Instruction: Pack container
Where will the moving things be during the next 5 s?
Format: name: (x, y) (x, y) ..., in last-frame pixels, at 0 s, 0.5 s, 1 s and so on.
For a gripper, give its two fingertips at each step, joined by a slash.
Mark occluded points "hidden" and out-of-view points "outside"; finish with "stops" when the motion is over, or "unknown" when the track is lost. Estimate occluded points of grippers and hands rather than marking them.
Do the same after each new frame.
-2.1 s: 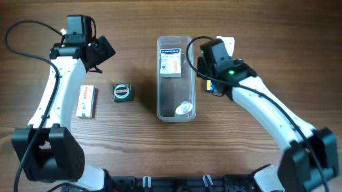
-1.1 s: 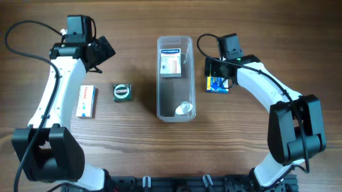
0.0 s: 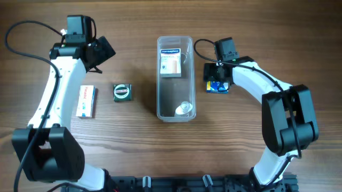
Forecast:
blue and yellow VapoDrops box: (217, 78) (218, 81) (204, 73) (186, 62) (171, 54) (171, 55) (172, 57) (172, 57) (172, 57) (174, 64) (174, 70)
right gripper: (206, 77)/(229, 77) (207, 78)/(230, 78) (193, 71)/(215, 70) (175, 62)/(198, 61) (161, 56)/(183, 54) (161, 57)/(183, 55) (160, 58)/(183, 56) (160, 58)/(183, 56) (160, 59)/(183, 57) (162, 63)/(184, 61) (163, 70)/(185, 68)

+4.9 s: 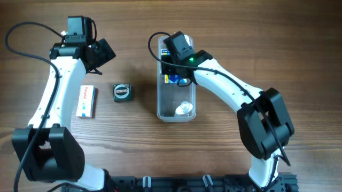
blue and yellow VapoDrops box: (174, 68) (172, 79) (173, 84) (173, 82) (172, 83) (170, 87) stops
right gripper: (163, 68)/(185, 66) (161, 77)/(183, 75) (161, 82)/(183, 80) (161, 80)/(183, 78) (160, 81)/(183, 79) (158, 82)/(183, 80) (157, 79)/(183, 77) (156, 75)/(181, 74) (157, 75)/(180, 74) (159, 72)/(176, 70) (161, 72)/(173, 71)

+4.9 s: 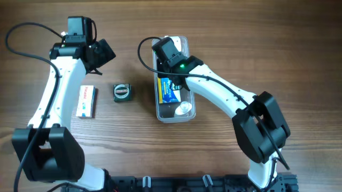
left gripper: (89, 66)/(107, 56) (89, 66)/(107, 56) (89, 66)/(107, 56) (89, 66)/(107, 56) (87, 69)/(109, 56) (88, 74)/(114, 58) (101, 82)/(127, 68) (107, 91)/(134, 80) (109, 99)/(135, 89) stops
right gripper: (161, 71)/(173, 70) (162, 76)/(173, 75) (164, 81)/(173, 81) (167, 67)/(176, 67) (201, 55)/(211, 56) (228, 45)/(238, 47) stops

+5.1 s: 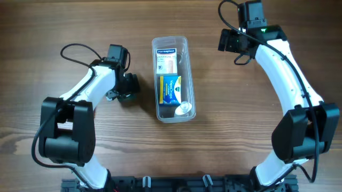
small dark green ointment box: (126, 93) (126, 92) (126, 90) hidden hidden hidden hidden hidden hidden (170, 106) (170, 106)
left gripper: (111, 99)/(135, 90) (112, 99)/(135, 89) (112, 97)/(134, 87) (113, 82)/(134, 72) (140, 84)/(161, 78) (159, 97)/(179, 95) (159, 97)/(178, 95) (162, 100)/(181, 99) (162, 105)/(181, 102) stops

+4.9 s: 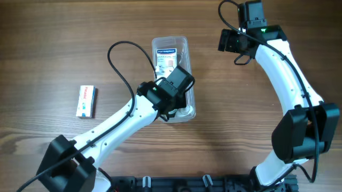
white Panadol box: (86, 101) (86, 101) (86, 101) (86, 101) (86, 101) (86, 101) (88, 101) (90, 101) stops
left gripper: (160, 106)/(182, 101) (159, 99)/(180, 95) (101, 82)/(123, 74) (70, 83)/(95, 73) (67, 92)/(94, 81) (69, 99)/(98, 88) (73, 103)/(99, 93) (75, 101)/(99, 93) (74, 102)/(100, 92) (74, 104)/(101, 92) (77, 105)/(102, 93)

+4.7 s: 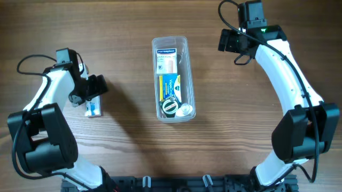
white Panadol box: (92, 101) (94, 101) (95, 101) (96, 101) (97, 96) (114, 76) (154, 42) (176, 59) (178, 67) (181, 74) (181, 74)
left gripper: (75, 105)/(102, 92) (78, 106)/(102, 93) (80, 107)/(102, 94) (82, 107)/(102, 95) (83, 102)/(102, 90) (101, 82)/(119, 72) (144, 46)/(160, 43) (168, 61)/(182, 60) (169, 67)/(183, 65) (169, 69)/(184, 67) (159, 65)/(176, 62)

